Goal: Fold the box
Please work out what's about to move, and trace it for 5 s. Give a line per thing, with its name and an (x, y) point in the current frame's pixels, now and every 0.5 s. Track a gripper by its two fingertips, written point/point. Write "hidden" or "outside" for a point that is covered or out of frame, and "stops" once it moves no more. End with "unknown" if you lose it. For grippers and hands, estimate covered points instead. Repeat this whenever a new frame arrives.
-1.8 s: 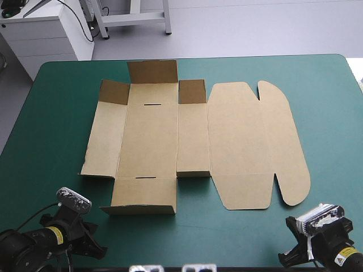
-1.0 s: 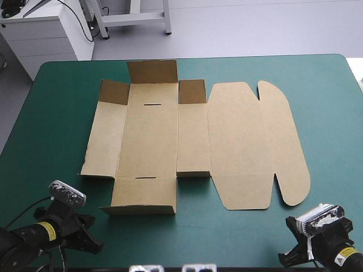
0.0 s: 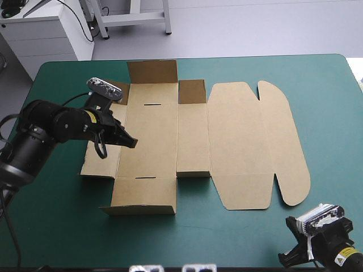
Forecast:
brown cardboard box: (197, 142) (197, 142) (197, 142) (197, 142) (197, 142) (197, 142) (199, 140) (204, 139) (209, 153) (214, 167) (212, 174)
left gripper: (120, 127)/(119, 125) (91, 132)/(90, 130) (68, 137)/(66, 137) (80, 143)/(70, 149) (95, 149)/(79, 159) (110, 148)/(95, 156) (117, 147)/(111, 150) (125, 133)/(124, 134) (153, 115)/(152, 114) (181, 97)/(181, 95) (183, 104)/(183, 102)

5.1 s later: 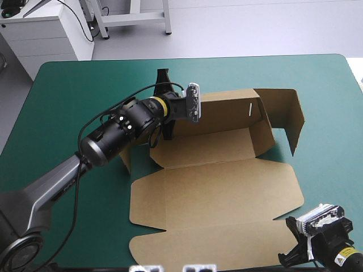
brown cardboard box: (210, 176) (200, 181) (199, 180) (198, 180) (198, 180) (197, 180) (196, 180) (194, 180) (191, 181) (185, 183) (186, 183)
left gripper: (181, 107)/(181, 104) (175, 114)/(175, 112) (174, 113)/(174, 111) (174, 116)/(174, 114) (173, 116)/(173, 114) (172, 116)/(172, 114) (172, 116)/(172, 114) stops
right gripper: (291, 226)/(293, 223) (289, 215)/(291, 213) (291, 177)/(293, 175) (277, 115)/(279, 113) (269, 101)/(270, 98) (261, 95)/(262, 92) (254, 109)/(255, 107) (247, 123)/(248, 121) (233, 135)/(235, 133) (210, 140)/(214, 136) (218, 140)/(225, 134)

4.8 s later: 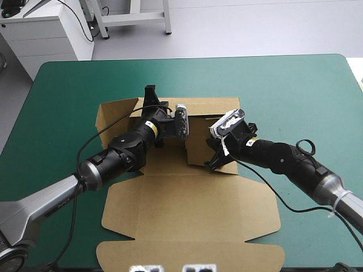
brown cardboard box: (185, 183) (189, 182) (192, 180) stops
right gripper: (206, 142)/(214, 135) (243, 135)/(250, 130) (280, 129)/(285, 126) (291, 112)/(294, 110) (282, 96)/(284, 94) (261, 105)/(263, 102) (255, 120)/(257, 116) (250, 134)/(251, 131) (241, 146)/(252, 139) (231, 154)/(254, 142) (228, 146)/(245, 137)

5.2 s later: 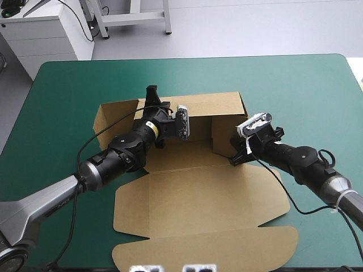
brown cardboard box: (193, 178) (194, 178) (202, 184) (206, 187) (205, 187) (205, 187) (205, 187) (204, 191) (216, 197) (220, 192) (218, 189)
left gripper: (170, 116)/(170, 113) (171, 121)/(172, 111) (182, 133)/(185, 115) (197, 151)/(203, 128) (192, 163)/(196, 142) (162, 150)/(159, 133) (104, 119)/(101, 108) (71, 106)/(70, 98) (64, 102)/(63, 96) (65, 100)/(64, 95) (67, 98)/(65, 95)
right gripper: (230, 141)/(245, 134) (238, 137)/(242, 134) (238, 137)/(241, 134) (238, 137)/(240, 134) (238, 137)/(240, 134) (238, 137)/(240, 134) (238, 137)/(240, 134) (237, 138)/(239, 136) (247, 146)/(249, 144) (253, 143)/(256, 142) (247, 139)/(263, 136)

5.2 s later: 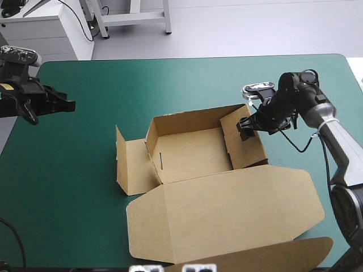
brown cardboard box: (218, 190) (218, 190) (218, 189) (220, 183) (226, 168) (236, 152) (234, 152) (236, 153) (234, 154) (226, 154) (219, 154)
left gripper: (67, 98)/(66, 95) (67, 97)/(66, 95) (68, 97)/(67, 95) (69, 96)/(68, 94) (73, 101)/(72, 99) (84, 118)/(83, 117) (119, 119)/(118, 118) (136, 121)/(135, 120) (148, 114)/(147, 115) (157, 109)/(156, 110) (163, 109)/(162, 108)
right gripper: (243, 139)/(266, 135) (240, 146)/(262, 141) (245, 150)/(254, 147) (250, 142)/(253, 141) (260, 123)/(263, 122) (283, 109)/(286, 108) (282, 110)/(285, 109) (280, 110)/(283, 109) (271, 110)/(274, 109) (260, 110)/(263, 109) (255, 111)/(258, 110)

